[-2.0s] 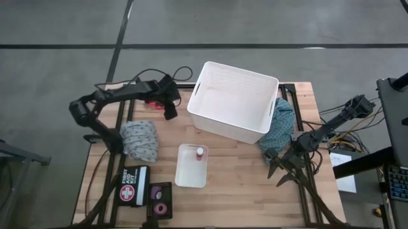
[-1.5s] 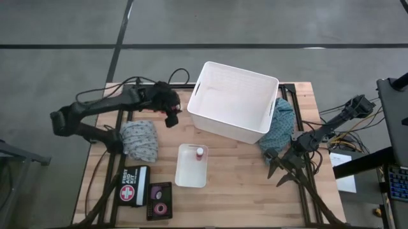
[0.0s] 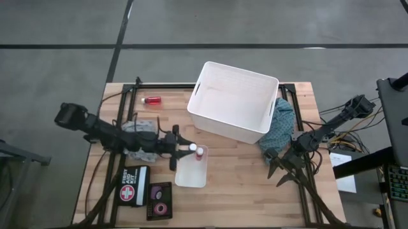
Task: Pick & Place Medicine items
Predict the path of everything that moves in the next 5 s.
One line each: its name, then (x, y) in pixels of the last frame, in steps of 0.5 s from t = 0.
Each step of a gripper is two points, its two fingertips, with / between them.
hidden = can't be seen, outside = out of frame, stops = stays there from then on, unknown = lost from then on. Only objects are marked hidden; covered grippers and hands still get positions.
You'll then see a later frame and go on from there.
red bottle with white cap: (192, 150) (193, 153) (191, 155) (190, 156) (191, 156) (191, 156) (195, 164) (199, 170) stops
robot's left gripper: (195, 145)/(195, 152) (196, 149)/(197, 155) (194, 150)/(195, 156) (193, 151)/(194, 157) (193, 151)/(195, 157) (193, 151)/(195, 157) (193, 150)/(195, 157) (194, 151)/(195, 159) (193, 145)/(195, 153) (175, 123)/(180, 129) (170, 111)/(176, 117)

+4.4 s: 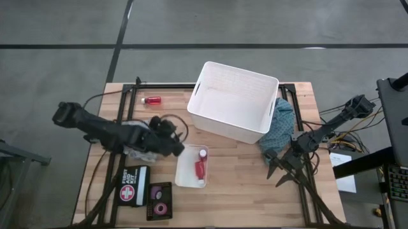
robot's left gripper: (178, 126)/(183, 132) (171, 113)/(177, 119) (173, 112)/(177, 120) (183, 122)/(183, 132) (184, 149)/(182, 159) (186, 165)/(182, 174) (188, 175)/(182, 181) (194, 174)/(186, 180) (197, 177)/(188, 182) (202, 174)/(193, 179) (203, 172)/(194, 177)

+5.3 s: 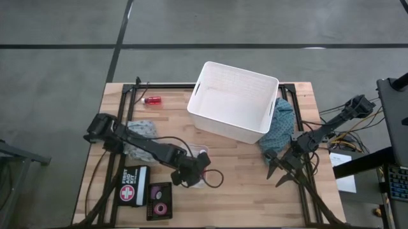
robot's left gripper: (204, 171)/(195, 177) (203, 171)/(194, 177) (203, 170)/(196, 176) (204, 152)/(199, 162) (200, 130)/(199, 141) (190, 118)/(191, 130) (163, 94)/(170, 102) (151, 89)/(158, 92) (151, 92)/(157, 95) (149, 96)/(158, 101) (149, 97)/(156, 104)

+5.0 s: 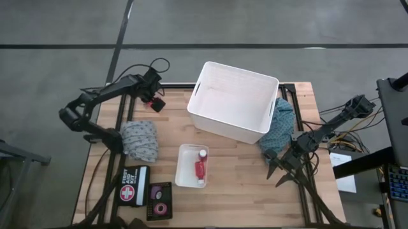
red bottle with white cap: (152, 101) (152, 101) (152, 101) (152, 101) (156, 99) (167, 104) (172, 106) stops
robot's left gripper: (149, 97)/(156, 104) (147, 97)/(157, 100) (145, 97)/(155, 98) (143, 101)/(154, 100) (146, 99)/(157, 99) (158, 104)/(168, 105) (164, 97)/(174, 99) (163, 96)/(173, 98) (165, 94)/(175, 96) stops

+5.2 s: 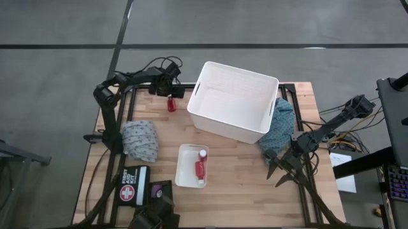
red bottle with white cap: (171, 104) (171, 103) (170, 102) (170, 104) (170, 107) (174, 121) (179, 138) (187, 151) (193, 157) stops
robot's left gripper: (167, 96)/(173, 97) (168, 97)/(172, 98) (167, 97)/(172, 98) (168, 92)/(173, 93) (167, 98)/(172, 100) (174, 112)/(177, 117) (180, 129)/(181, 136) (188, 146)/(187, 153) (195, 153)/(194, 160) stops

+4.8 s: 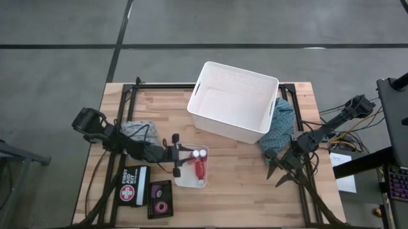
robot's left gripper: (195, 152)/(195, 158) (194, 151)/(194, 157) (194, 151)/(195, 159) (194, 151)/(195, 160) (194, 149)/(194, 158) (190, 148)/(190, 158) (188, 162)/(187, 172) (184, 149)/(185, 159) (183, 140)/(186, 149) (170, 115)/(176, 123) (152, 110)/(162, 116)

